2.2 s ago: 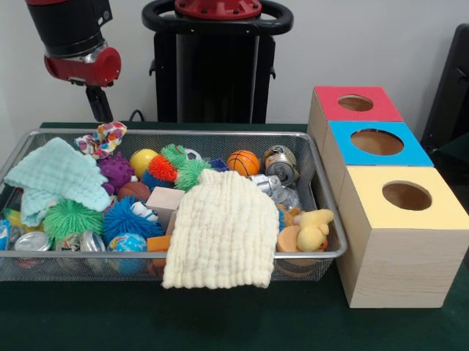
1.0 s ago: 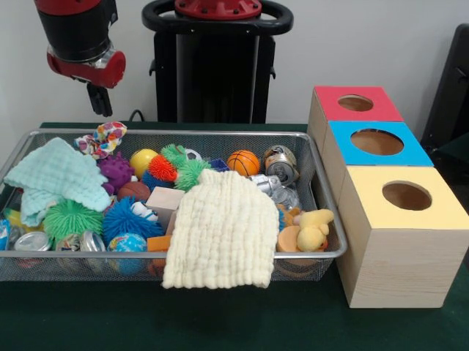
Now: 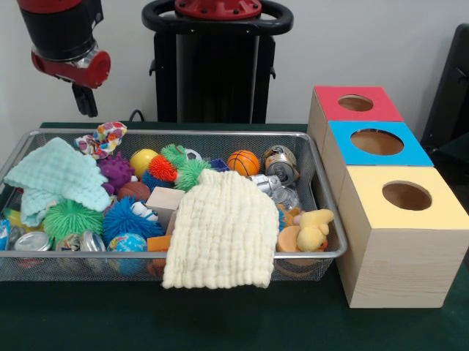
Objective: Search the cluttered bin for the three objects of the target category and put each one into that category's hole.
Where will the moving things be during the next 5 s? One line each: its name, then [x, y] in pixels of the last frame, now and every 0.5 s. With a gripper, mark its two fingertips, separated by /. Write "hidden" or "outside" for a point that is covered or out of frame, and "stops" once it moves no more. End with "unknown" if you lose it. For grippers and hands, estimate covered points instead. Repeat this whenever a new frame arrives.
gripper: [87, 113]/[87, 113] [79, 110]/[79, 110] [70, 107]/[70, 107] [67, 106]/[67, 106] [68, 105]/[68, 105] [70, 105]/[70, 105] [73, 104]/[73, 104] [76, 105]/[70, 102] [85, 106]/[65, 98] [95, 102]/[76, 95] [97, 103]/[77, 96]

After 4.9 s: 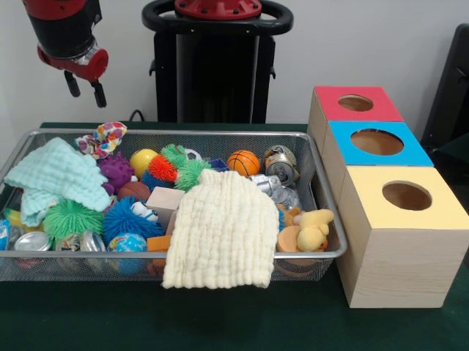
gripper: [96, 102]/[76, 95] [102, 109]/[82, 102] [108, 118]/[89, 111] [112, 124]/[93, 118] [110, 124]/[92, 118] [110, 124]/[91, 118] [110, 124]/[91, 118] [111, 124]/[92, 118] [112, 124]/[93, 118] [115, 121]/[96, 115] [117, 121]/[98, 115]

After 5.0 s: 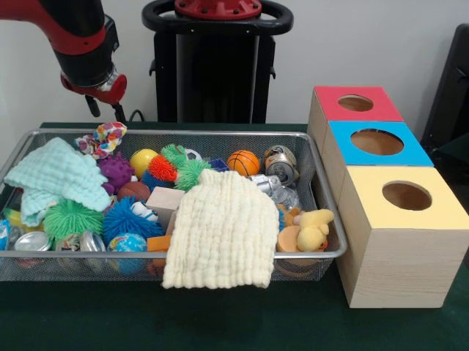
gripper: [117, 121]/[98, 115] [115, 127]/[96, 121] [111, 130]/[91, 123] [109, 129]/[89, 122] [109, 122]/[89, 115] [109, 121]/[89, 114] [110, 122]/[90, 115] [117, 133]/[97, 126] [123, 140]/[103, 134] [125, 141]/[105, 135] [120, 145]/[101, 138]

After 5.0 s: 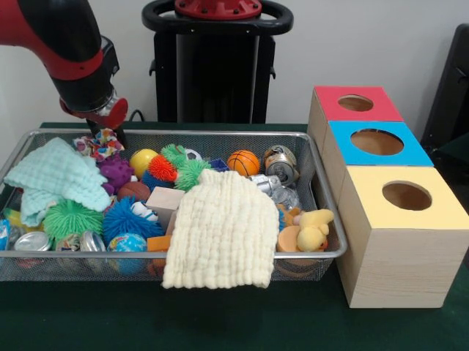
multicolored polka-dot cloth: [99, 146] [94, 147] [87, 149] [86, 150] [89, 149] [90, 150] [88, 150] [85, 146] stops
gripper: [120, 145]/[101, 138] [114, 146]/[95, 140] [103, 151]/[84, 144] [102, 152]/[83, 145] [106, 154]/[87, 147] [109, 154]/[90, 147] [107, 153]/[88, 145] [99, 146]/[80, 138] [95, 141]/[77, 133] [93, 147]/[74, 139] [83, 164]/[64, 157]

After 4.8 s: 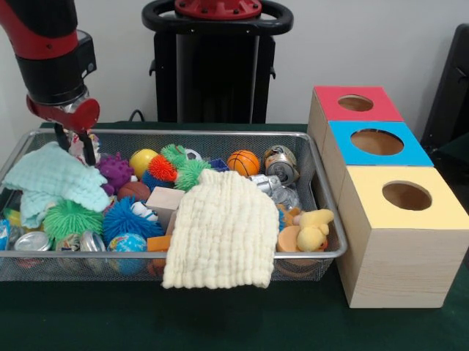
multicolored polka-dot cloth: [83, 146] [82, 146] [83, 146] [85, 145] [87, 144] [90, 143] [94, 141] [97, 140] [100, 140] stops
gripper: [86, 161]/[66, 153] [83, 163]/[64, 156] [83, 160]/[65, 152] [84, 156]/[66, 148] [86, 154]/[68, 146] [90, 152]/[72, 144] [96, 150]/[78, 143] [99, 149]/[81, 142] [104, 148]/[86, 140] stops

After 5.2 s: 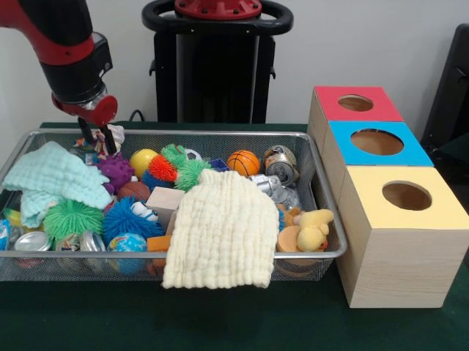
multicolored polka-dot cloth: [103, 141] [114, 144] [118, 145] [117, 145] [118, 144] [120, 144] [121, 144] [124, 141] [131, 136] [130, 131] [128, 122]
gripper: [106, 148]/[89, 141] [121, 152]/[104, 146] [129, 153]/[111, 147] [129, 153]/[111, 146] [129, 152]/[111, 146] [125, 146]/[125, 146] [125, 146]/[125, 146] [129, 143]/[129, 143] [137, 135]/[137, 135] [135, 121]/[135, 121] [131, 114]/[131, 114]

